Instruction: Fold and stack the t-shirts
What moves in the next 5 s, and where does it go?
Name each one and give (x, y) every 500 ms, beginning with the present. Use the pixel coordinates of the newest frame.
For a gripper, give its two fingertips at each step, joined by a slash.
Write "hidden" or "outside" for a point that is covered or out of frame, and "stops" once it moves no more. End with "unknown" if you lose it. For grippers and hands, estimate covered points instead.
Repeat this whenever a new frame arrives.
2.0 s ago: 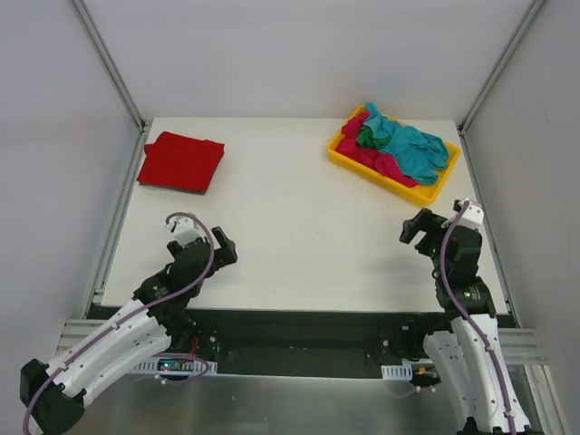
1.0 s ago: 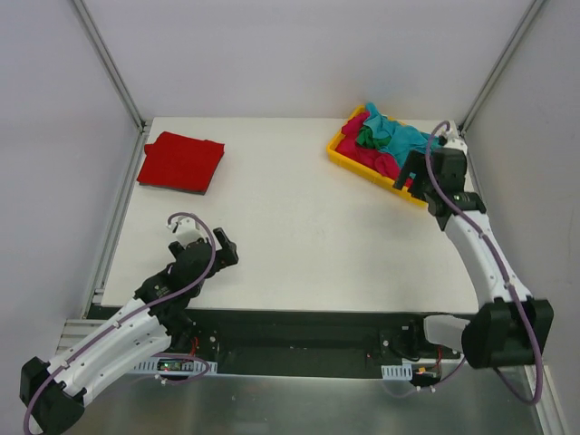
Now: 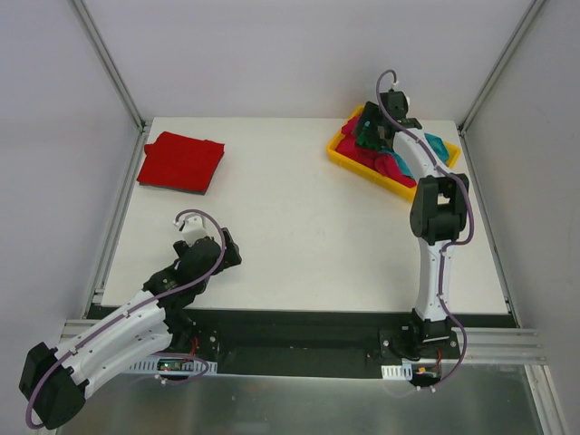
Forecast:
green t-shirt: (373, 139) (377, 135) (382, 131) (391, 119) (394, 107) (397, 117) (400, 146) (396, 136) (392, 126) (371, 127) (317, 199)
teal t-shirt: (411, 148) (411, 147) (411, 145) (422, 144) (429, 146) (431, 156) (430, 172) (430, 170) (431, 169) (432, 166) (433, 165)
robot's right gripper: (358, 133)/(381, 143) (371, 142)/(372, 142) (384, 122)/(386, 123) (410, 83)/(412, 84) (428, 32)/(430, 33) (419, 53)/(421, 54) (413, 125)/(438, 137) (385, 141)/(415, 143) (395, 132)/(395, 132) (390, 65)/(390, 65) (331, 117)/(332, 117)

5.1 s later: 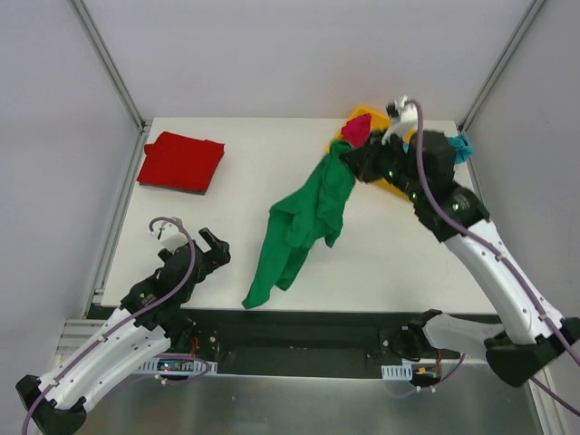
green t-shirt: (303, 217) (329, 243) (329, 243) (329, 243) (329, 243) (329, 243) (330, 239) (322, 239) (317, 239) (305, 225) (295, 195)
robot's left gripper: (199, 255)/(226, 243) (211, 276)/(240, 264) (241, 287)/(263, 279) (257, 296)/(268, 293) (260, 300)/(261, 300) (256, 289)/(256, 289) (232, 251)/(233, 251) (219, 247)/(219, 247) (216, 247)/(216, 247) (196, 203)/(196, 203) (161, 140)/(161, 140)
robot's right gripper: (343, 152)/(345, 151) (392, 236)/(422, 245) (386, 247)/(413, 256) (378, 250)/(405, 258) (378, 249)/(404, 256) (365, 253)/(391, 256) (337, 274)/(367, 266) (325, 276)/(351, 272) (339, 275)/(343, 275) (402, 220)/(402, 220) (417, 152)/(417, 152)

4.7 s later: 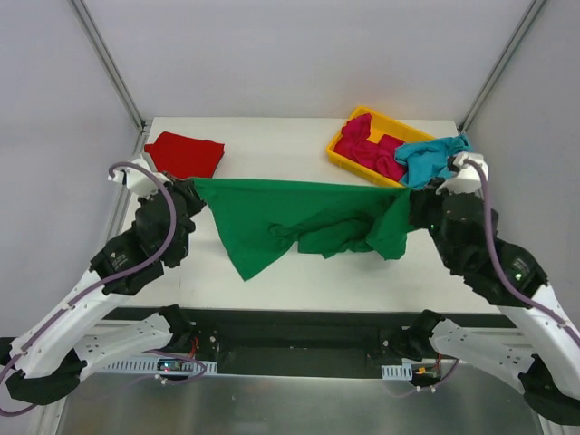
green t-shirt: (299, 216) (292, 182) (284, 147) (277, 125) (286, 201) (290, 207) (292, 209) (301, 207) stops
robot's left gripper: (188, 178)/(188, 178) (129, 123)/(130, 123) (173, 73)/(174, 72) (134, 56)/(135, 56) (159, 241)/(181, 228) (175, 245)/(204, 226) (181, 256)/(208, 236) (183, 264)/(209, 243) (191, 265)/(213, 248) (199, 257)/(214, 245) (209, 246)/(217, 241)
robot's right gripper: (414, 191)/(414, 191) (427, 147)/(427, 147) (398, 96)/(398, 96) (390, 95)/(390, 95) (327, 265)/(331, 259) (337, 262)/(366, 253) (335, 278)/(364, 277) (355, 241)/(383, 247) (380, 229)/(410, 236) (390, 249)/(420, 257) (387, 252)/(417, 260)

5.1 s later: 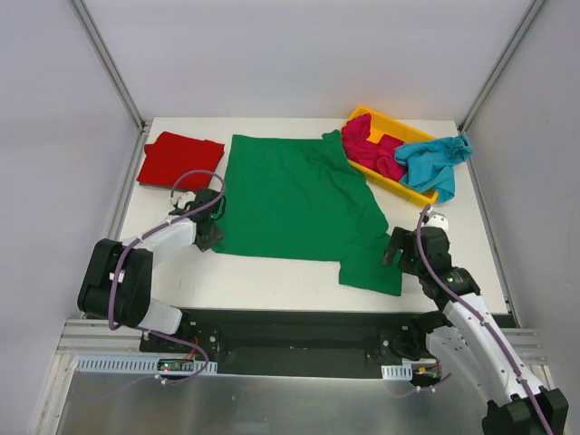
green t-shirt: (304, 207) (303, 208) (302, 210) (302, 211) (302, 211) (302, 211) (299, 203) (304, 186) (289, 203) (330, 260) (301, 269)
robot's left gripper: (211, 244)/(216, 241) (215, 246)/(215, 246) (213, 243)/(213, 243) (213, 244)/(214, 244) (213, 245)/(213, 245) (213, 246)/(213, 246) (210, 217)/(210, 217) (160, 133)/(160, 133) (112, 132)/(112, 131) (133, 139)/(133, 139) (210, 180)/(210, 180)
robot's right gripper: (387, 252)/(417, 260) (389, 254)/(419, 263) (385, 274)/(412, 288) (384, 282)/(405, 294) (387, 284)/(402, 293) (395, 288)/(396, 289) (393, 232)/(393, 232) (437, 145)/(437, 145) (516, 147)/(516, 147) (551, 145)/(551, 145) (399, 168)/(399, 168)

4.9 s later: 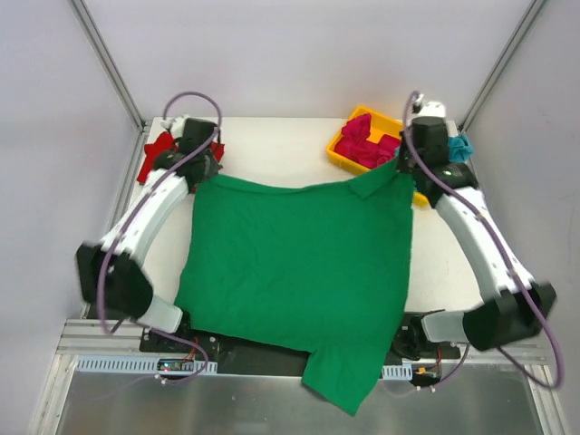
green t-shirt: (301, 269) (299, 265) (298, 269) (297, 274) (296, 277) (295, 277) (297, 274) (299, 266) (301, 256) stops
robot's left gripper: (208, 169)/(208, 169) (209, 191)/(209, 191) (201, 197)/(201, 197) (197, 215)/(197, 215) (197, 223)/(197, 223) (175, 243)/(199, 229) (197, 235)/(223, 219) (206, 237)/(231, 222) (211, 220)/(235, 205) (186, 251)/(210, 230) (185, 285)/(197, 269)
robot's right gripper: (407, 155)/(407, 155) (380, 189)/(381, 189) (384, 202)/(385, 202) (388, 236)/(389, 236) (386, 265)/(388, 266) (376, 272)/(400, 283) (357, 246)/(386, 254) (363, 230)/(390, 239) (367, 213)/(393, 222) (375, 228)/(402, 237) (374, 255)/(400, 262)

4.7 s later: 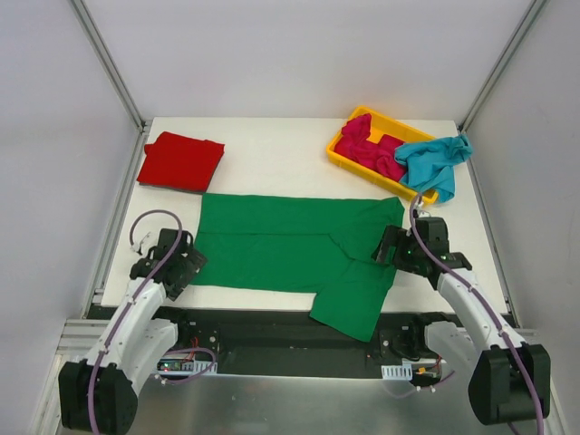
green t-shirt: (302, 253) (302, 253) (302, 253) (302, 253) (302, 253) (302, 253) (301, 249) (300, 240) (301, 232) stops
robot's left gripper: (182, 286)/(201, 263) (185, 288)/(194, 276) (186, 281)/(191, 274) (189, 274)/(189, 274) (189, 272)/(189, 272) (189, 272)/(189, 272) (190, 272)/(190, 272) (192, 253)/(192, 253) (190, 241)/(191, 240) (191, 234)/(191, 234) (179, 236)/(200, 212)
robot's right gripper: (373, 255)/(400, 262) (373, 255)/(400, 262) (373, 256)/(399, 264) (354, 270)/(384, 266) (352, 324)/(371, 317) (362, 340)/(368, 337) (364, 326)/(365, 326) (363, 262)/(363, 262) (367, 228)/(367, 228) (372, 218)/(372, 218) (361, 209)/(389, 209)

